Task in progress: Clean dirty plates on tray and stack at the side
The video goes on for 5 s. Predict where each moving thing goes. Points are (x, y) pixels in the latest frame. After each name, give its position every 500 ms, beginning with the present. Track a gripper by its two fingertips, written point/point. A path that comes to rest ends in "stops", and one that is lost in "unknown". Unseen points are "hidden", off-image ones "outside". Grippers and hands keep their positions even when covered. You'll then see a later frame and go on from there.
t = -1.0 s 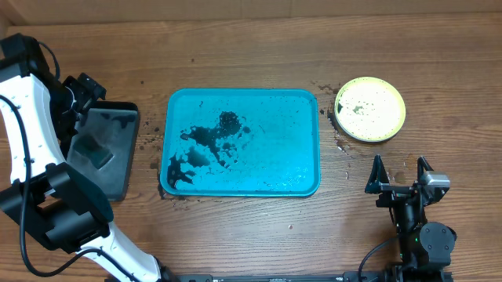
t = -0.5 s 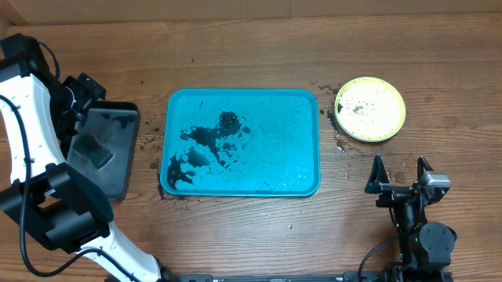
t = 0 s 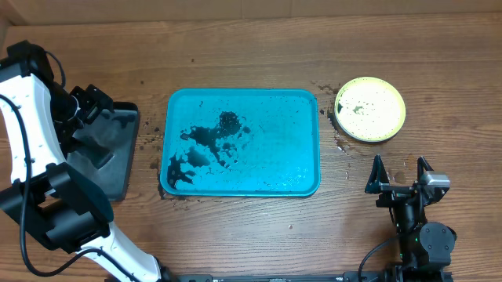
robot's left gripper: (89, 144)/(114, 112) (119, 116)/(152, 92) (147, 139)/(183, 129) (153, 165)/(188, 157) (152, 173)/(187, 167) (152, 172)/(190, 170) (146, 165)/(187, 165) stops

